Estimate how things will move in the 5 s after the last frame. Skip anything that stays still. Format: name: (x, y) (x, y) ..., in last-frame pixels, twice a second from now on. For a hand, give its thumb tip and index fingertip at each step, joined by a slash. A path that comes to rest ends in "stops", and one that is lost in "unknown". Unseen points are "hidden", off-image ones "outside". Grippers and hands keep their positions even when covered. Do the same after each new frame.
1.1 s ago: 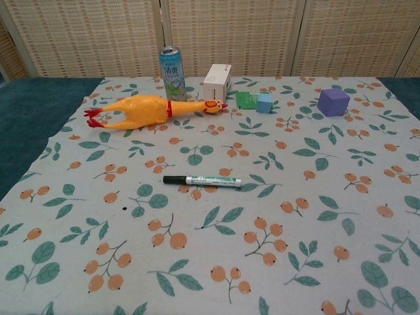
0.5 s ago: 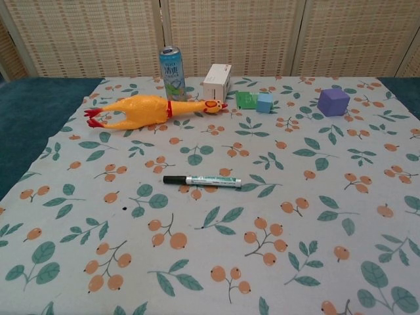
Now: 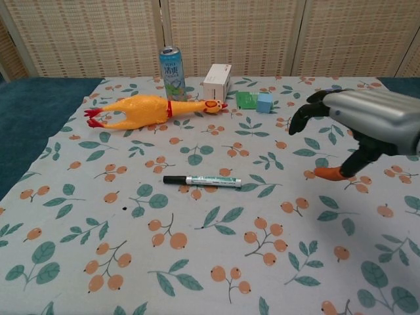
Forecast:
white and green marker body: (210, 181) (210, 181) (210, 181) (209, 182) (208, 184) (211, 179) (220, 161) (205, 160) (201, 160) (194, 161) (184, 164)
black marker cap: (175, 180) (175, 180) (175, 180) (174, 180) (172, 183) (174, 180) (182, 161) (166, 159) (162, 158) (156, 158) (146, 159)
left robot hand: outside outside outside outside outside outside outside (52, 166)/(82, 126) (99, 171)/(117, 146) (119, 172)/(135, 147) (133, 169)/(144, 150)
right robot hand: (316, 172)/(291, 133) (241, 185)/(229, 162) (221, 189)/(213, 171) (214, 191)/(208, 176) (211, 192)/(207, 179) (212, 186)/(209, 174) (222, 168)/(219, 156) (208, 168)/(205, 155) (202, 168)/(200, 155) (195, 168)/(193, 155) (185, 171)/(184, 158)

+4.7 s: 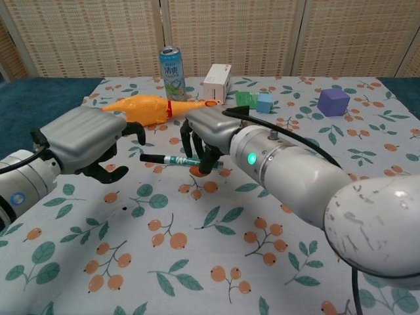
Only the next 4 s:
white and green marker body: (190, 163) (180, 164) (177, 165) (176, 165) (177, 166) (179, 164) (180, 164) (196, 165) (216, 176)
black marker cap: (152, 159) (142, 159) (138, 160) (136, 161) (138, 158) (139, 156) (138, 154) (132, 152) (134, 169)
left robot hand: (127, 169)/(142, 144) (136, 169)/(146, 154) (139, 168)/(146, 157) (140, 168)/(145, 157) (142, 165)/(146, 155) (143, 163)/(147, 154) (141, 161)/(146, 152) (135, 159)/(139, 151) (133, 177)/(145, 157)
right robot hand: (191, 170)/(190, 157) (180, 172)/(180, 159) (177, 172)/(177, 159) (176, 174)/(176, 160) (177, 175)/(177, 162) (179, 172)/(178, 159) (181, 172)/(181, 159) (199, 173)/(198, 160) (223, 182)/(210, 159)

